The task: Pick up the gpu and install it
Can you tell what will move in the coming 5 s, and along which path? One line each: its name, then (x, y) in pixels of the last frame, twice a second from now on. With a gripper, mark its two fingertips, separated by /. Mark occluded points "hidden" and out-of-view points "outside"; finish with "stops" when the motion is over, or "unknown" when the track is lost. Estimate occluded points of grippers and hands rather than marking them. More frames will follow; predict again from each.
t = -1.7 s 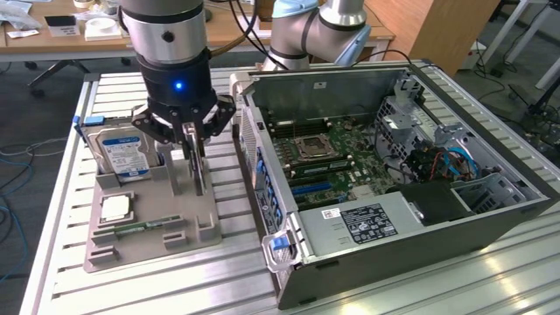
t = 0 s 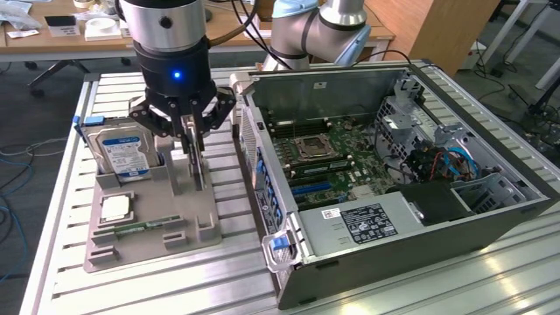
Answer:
graphics card: (194, 152) (194, 151) (193, 151) (193, 149) (193, 147) (193, 145) (193, 144) (192, 142) (192, 140) (192, 137) (192, 135)
gripper: (199, 148)/(188, 150) (199, 148)/(188, 150) (199, 147)/(188, 148) (199, 145)/(187, 146) (199, 143)/(187, 145) (199, 141)/(187, 143) (199, 141)/(186, 143) (199, 141)/(186, 143) (199, 141)/(186, 143) (198, 138)/(186, 140) (198, 133)/(185, 135)

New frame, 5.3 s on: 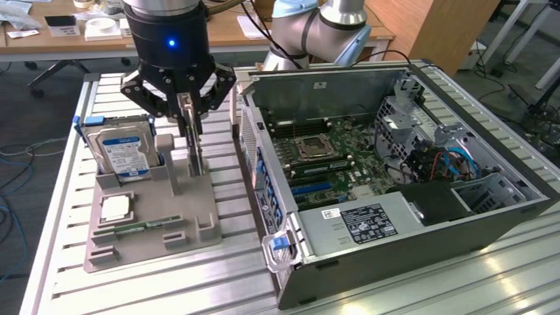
graphics card: (192, 133) (191, 129) (191, 126) (189, 121) (189, 116) (188, 112) (187, 109) stops
gripper: (197, 131)/(185, 133) (197, 128)/(184, 129) (196, 124)/(184, 126) (196, 120)/(183, 122) (195, 116)/(182, 118) (195, 112)/(181, 114) stops

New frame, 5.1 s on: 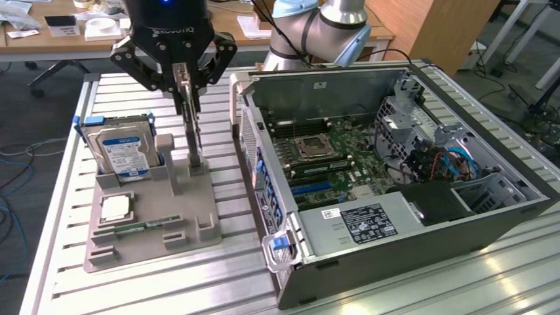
graphics card: (187, 108) (192, 107) (197, 107) (201, 107) (206, 106) (212, 105) (218, 105) (226, 104) (235, 104) (243, 103) (254, 103)
gripper: (195, 109)/(182, 111) (198, 109)/(184, 110) (202, 108)/(189, 110) (207, 108)/(194, 109) (213, 107)/(200, 109) (218, 107)/(205, 108) (223, 106)/(211, 108) (229, 106)/(217, 107) (238, 105)/(226, 106) (248, 104)/(235, 105) (257, 103)/(245, 104)

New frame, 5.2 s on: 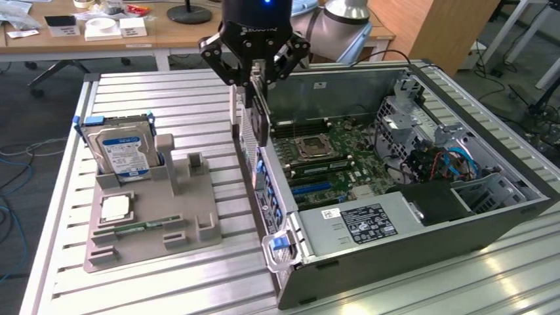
graphics card: (258, 102) (268, 101) (276, 100) (283, 100) (290, 99) (297, 98) (307, 97) (315, 97) (321, 96) (328, 95) (333, 94)
gripper: (260, 103)/(248, 104) (269, 102)/(257, 103) (277, 101)/(265, 102) (284, 100)/(273, 102) (291, 99)/(280, 101) (298, 99)/(287, 100) (308, 98)/(297, 99) (315, 97)/(304, 98) (321, 96)/(311, 98) (327, 96)/(317, 97) (333, 95)/(323, 97)

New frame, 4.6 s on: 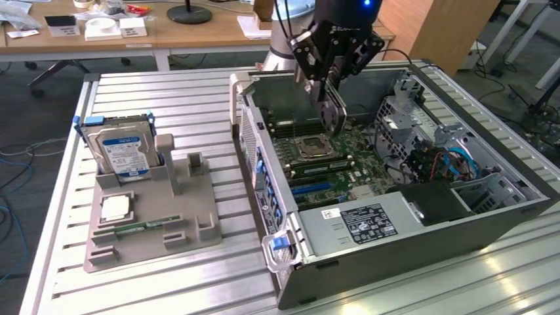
graphics card: (329, 95) (334, 94) (340, 94) (345, 93) (349, 93) (353, 93) (357, 92) (360, 92) (364, 91) stops
gripper: (328, 96)/(318, 97) (334, 95)/(324, 96) (339, 95)/(329, 96) (344, 94)/(334, 96) (348, 94)/(338, 95) (352, 93)/(342, 95) (356, 93)/(346, 94) (359, 93)/(350, 94) (363, 92)/(354, 94) stops

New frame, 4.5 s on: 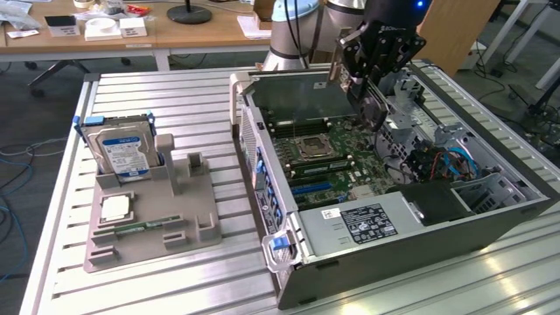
graphics card: (367, 91) (368, 91) (369, 91) (369, 91) (374, 91) (379, 90) (385, 89) (388, 89) (391, 89) stops
gripper: (367, 92)/(357, 93) (367, 92)/(357, 93) (367, 92)/(357, 93) (369, 92)/(359, 93) (374, 91)/(365, 92) (380, 91)/(371, 92) (386, 90)/(377, 91) (391, 90)/(382, 91) stops

